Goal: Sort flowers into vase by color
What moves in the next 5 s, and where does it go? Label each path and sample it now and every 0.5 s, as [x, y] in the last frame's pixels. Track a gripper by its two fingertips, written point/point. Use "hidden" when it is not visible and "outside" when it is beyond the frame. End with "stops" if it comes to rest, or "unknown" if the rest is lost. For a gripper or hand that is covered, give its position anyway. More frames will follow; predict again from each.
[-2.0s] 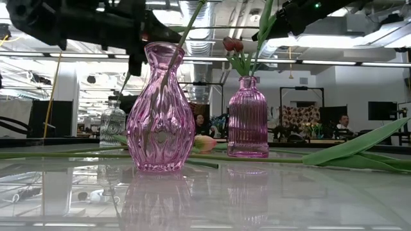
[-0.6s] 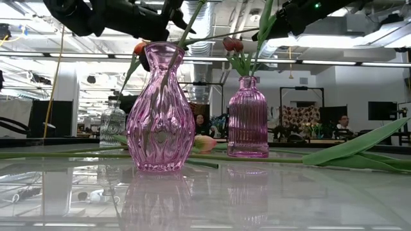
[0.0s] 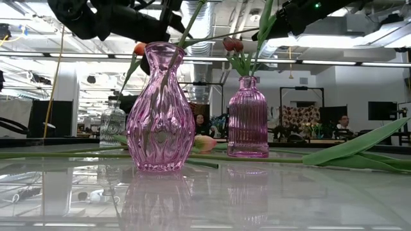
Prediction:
red tulip with green leaves: [199, 40] [199, 40] [208, 34] [217, 28] [227, 21] [225, 22] [222, 23] [219, 24] [221, 32] [226, 39] [230, 41]
robot's left gripper: [187, 52]/[192, 38] [190, 49]/[193, 42] [194, 38]/[194, 38] [194, 0]/[194, 0] outside outside outside outside [224, 12]/[224, 12] [224, 16]/[224, 10] [212, 18]/[211, 9]
robot's right gripper: [254, 38]/[254, 38] [254, 38]/[254, 38] [254, 39]/[255, 39] [261, 53]/[262, 54] [264, 57]/[265, 58] stops

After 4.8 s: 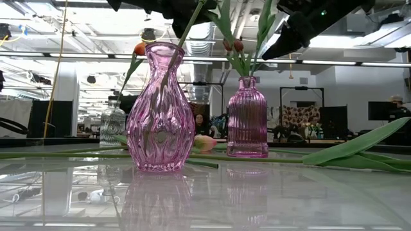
long-stemmed pink tulip: [125, 148] [125, 148] [125, 148] [125, 148] [125, 148] [125, 148] [125, 148] [125, 148] [123, 148] [120, 133] [116, 109]
robot's left gripper: [217, 17]/[216, 7] [198, 24]/[197, 17] [169, 58]/[169, 53] [155, 81]/[156, 76] [166, 98]/[167, 94] [176, 128]/[178, 125] [178, 135]/[181, 133] [180, 148]/[184, 147] [181, 153]/[183, 152] [182, 152]/[182, 152] [184, 110]/[184, 110]

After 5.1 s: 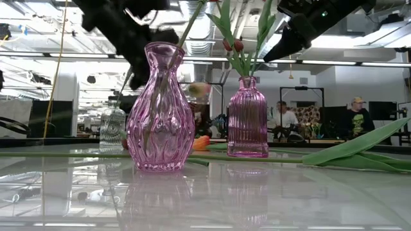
long-stemmed pink tulip: [116, 104] [102, 54] [63, 32] [87, 17] [165, 21] [171, 23] [164, 32] [153, 36] [139, 37] [135, 39] [131, 43]
bulbous pink glass vase: [161, 112] [161, 112] [161, 112] [161, 112] [161, 112] [161, 112] [161, 112] [150, 112] [131, 113] [122, 114] [120, 114]
robot's left gripper: [181, 97]/[181, 97] [164, 33]/[164, 33] outside outside outside outside outside outside outside outside outside

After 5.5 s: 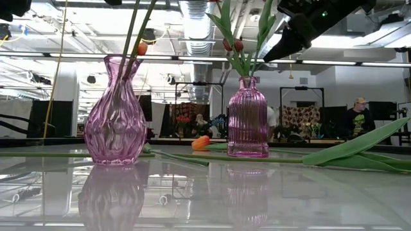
robot's left gripper: outside outside outside outside outside [120, 28]/[127, 20] [149, 72]/[153, 63] [157, 82]/[161, 74] [156, 89]/[160, 82] stops
robot's right gripper: [265, 59]/[266, 60] [265, 59]/[266, 60] [265, 59]/[266, 60] [265, 59]/[266, 60] [270, 66]/[271, 67] [277, 85]/[279, 87] [274, 93]/[276, 97] [261, 123]/[264, 125] [259, 147]/[261, 147] [257, 150]/[259, 150] [257, 149]/[257, 149]

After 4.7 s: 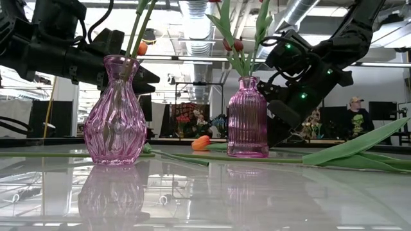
orange tulip: [243, 148] [238, 145] [250, 106] [262, 67] [275, 31] [285, 27] [282, 21] [274, 20] [272, 21] [272, 21] hidden
robot's left gripper: [156, 89]/[160, 82] [156, 89]/[160, 82] [156, 91]/[160, 84] [160, 84]/[164, 75] [176, 54]/[181, 46] [179, 4]/outside outside outside outside outside outside
robot's right gripper: [257, 150]/[258, 150] [254, 145]/[254, 145] [262, 113]/[263, 113] [264, 65]/[264, 66] [264, 25]/[264, 26] [264, 3]/[264, 4] outside outside stops

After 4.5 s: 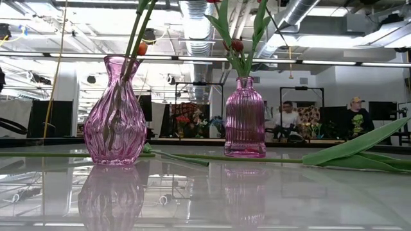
orange tulip: [272, 21] hidden hidden hidden [114, 29] [117, 35] [120, 42] [122, 48] [120, 54] [116, 59] [122, 74]
robot's left gripper: outside outside outside outside [121, 5]/[121, 5] [122, 21]/[122, 21] [123, 24]/[123, 24] [127, 35]/[127, 35] [126, 37]/[126, 37] [120, 38]/[121, 38] [112, 44]/[117, 44]
robot's right gripper: outside outside [251, 14]/[255, 17] [254, 26]/[256, 29] [255, 31]/[257, 34] [256, 34]/[258, 36] stops

